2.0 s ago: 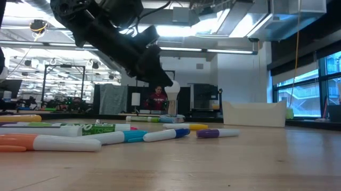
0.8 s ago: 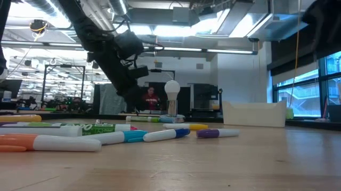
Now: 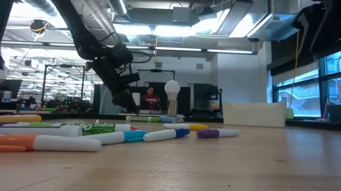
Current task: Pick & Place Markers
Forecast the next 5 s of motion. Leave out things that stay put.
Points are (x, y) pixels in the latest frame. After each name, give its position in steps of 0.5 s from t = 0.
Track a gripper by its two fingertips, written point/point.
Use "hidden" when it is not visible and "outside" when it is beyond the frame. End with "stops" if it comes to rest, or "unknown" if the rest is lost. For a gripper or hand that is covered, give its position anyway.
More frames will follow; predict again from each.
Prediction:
lime green marker: (143, 119) (143, 119) (145, 120) (149, 119) (172, 84) (184, 56) (185, 47) (187, 38) (190, 25) (189, 23) (229, 34)
robot's left gripper: (137, 109)/(137, 113) (135, 123)/(135, 126) (138, 124)/(138, 125) (142, 120)/(142, 120) (168, 91)/(170, 89) (181, 63)/(182, 59) (184, 52)/(185, 48) (186, 43)/(187, 38) (189, 27)/(190, 21) (189, 31)/(189, 23) (184, 57)/(184, 50)
robot's right gripper: (314, 54)/(302, 59) (322, 54)/(308, 60) (321, 53)/(307, 60) (283, 47)/(281, 53) (224, 55)/(232, 62) (209, 41)/(210, 53) (193, 25)/(197, 43) (193, 28)/(197, 45) (187, 4)/(186, 17) (182, 26)/(182, 30) (200, 45)/(201, 47)

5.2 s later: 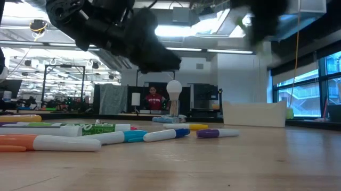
light blue marker: (166, 120) (166, 120) (166, 120) (166, 120) (166, 120) (165, 120) (159, 121) (144, 119) (129, 116) (116, 118) (118, 118)
robot's left gripper: (180, 68)/(181, 63) (169, 86)/(171, 86) (161, 85)/(164, 89) (148, 91)/(152, 92) (160, 100)/(162, 100) (174, 116)/(172, 119) (167, 120)/(164, 123) (155, 120)/(155, 123) (130, 112)/(136, 116) (114, 117)/(121, 121) (116, 126)/(118, 126)
robot's right gripper: (247, 49)/(247, 51) outside outside outside (275, 68)/(273, 68) (260, 69)/(260, 70) (261, 69)/(261, 70) (261, 69)/(261, 70) (261, 67)/(260, 69) stops

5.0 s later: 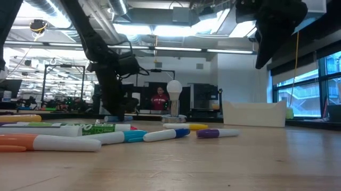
light blue marker: (118, 118) (147, 96) (208, 81) (242, 78) hidden hidden hidden hidden hidden hidden hidden
green Expo marker: (80, 129) (80, 129) (80, 129) (80, 129) (80, 129) (80, 129) (80, 129) (80, 129) (88, 123) (108, 110) (128, 96)
teal-capped white marker: (111, 138) (111, 138) (111, 138) (111, 138) (111, 138) (111, 138) (111, 138) (111, 138) (114, 138) (121, 140) (129, 141)
blue-capped white marker: (167, 135) (167, 135) (167, 135) (167, 135) (167, 135) (167, 135) (167, 135) (167, 135) (169, 135) (173, 135) (177, 135)
robot's left gripper: (116, 126)/(118, 126) (149, 99)/(151, 98) (209, 81)/(211, 81) (249, 83)/(251, 85) (243, 88)/(249, 93) (205, 93)/(209, 96) (140, 92)/(137, 89) (98, 104)/(86, 100) (73, 144)/(56, 151) (101, 129)/(98, 131) (129, 97)/(126, 102)
robot's right gripper: (259, 67)/(258, 69) (261, 49)/(261, 53) (255, 32)/(262, 34) (260, 30)/(266, 34) (261, 31)/(267, 34) (262, 35)/(269, 37) (249, 36)/(257, 36) (231, 49)/(239, 54) (219, 5)/(220, 21) (210, 55)/(212, 67) (178, 64)/(184, 88)

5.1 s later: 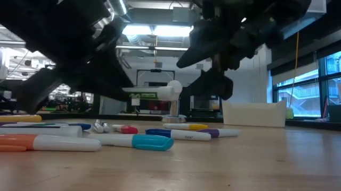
green Expo marker: (132, 93) (155, 80) (162, 74) (206, 65) hidden hidden hidden hidden hidden hidden hidden
thick purple and white marker: (32, 132) (32, 132) (32, 132) (32, 132) (32, 132) (32, 132) (32, 132) (32, 132) (32, 132) (76, 101) (136, 67)
orange-capped white marker: (47, 143) (47, 143) (47, 143) (47, 143) (47, 143) (47, 143) (47, 143) (47, 143) (47, 143) (35, 148) (35, 148)
robot's left gripper: (134, 93)/(131, 99) (155, 79)/(151, 85) (160, 71)/(157, 77) (161, 66)/(156, 79) (160, 84)/(154, 94) (156, 86)/(151, 96) (133, 69)/(119, 65) (6, 112)/outside outside (65, 106)/(57, 108) (133, 67)/(128, 75)
robot's right gripper: (179, 67)/(184, 93) (160, 55)/(164, 88) (172, 72)/(174, 83) (211, 69)/(212, 75) outside outside outside outside outside (237, 22)/(238, 45) (176, 38)/(180, 66)

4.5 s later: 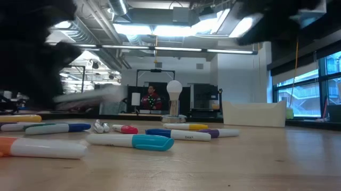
thick purple and white marker: (76, 101) (136, 67) (156, 60) (165, 68) (286, 65) hidden hidden hidden hidden hidden hidden
robot's left gripper: (65, 106)/(57, 108) (133, 67)/(128, 75) (148, 60)/(144, 68) (152, 59)/(146, 70) (159, 73)/(157, 81) (158, 87)/(156, 93) (159, 87)/(157, 93) (176, 98)/(177, 99) (182, 123)/(182, 124) (180, 127)/(180, 129) (181, 107)/(182, 108)
robot's right gripper: (237, 22)/(238, 45) (176, 38)/(180, 66) (142, 38)/(147, 73) (159, 70)/(160, 78) (302, 62)/(303, 66) outside outside (299, 59)/(303, 63) (261, 47)/(265, 52) stops

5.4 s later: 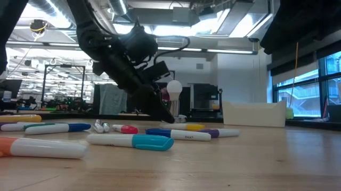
robot's left gripper: (173, 123)/(173, 124) (179, 118)/(178, 118) (177, 120)/(176, 121) (173, 126)/(172, 128) (170, 133)/(169, 134) (158, 114)/(158, 115) outside outside outside (47, 58)/(45, 57) (47, 88)/(52, 91)
robot's right gripper: (263, 47)/(267, 52) (263, 47)/(267, 52) (263, 46)/(266, 52) (263, 46)/(267, 52) (264, 46)/(267, 52) (258, 44)/(262, 50) (246, 44)/(251, 50) (244, 42)/(249, 48) (244, 41)/(249, 47) (238, 43)/(243, 48) (241, 64)/(246, 63)

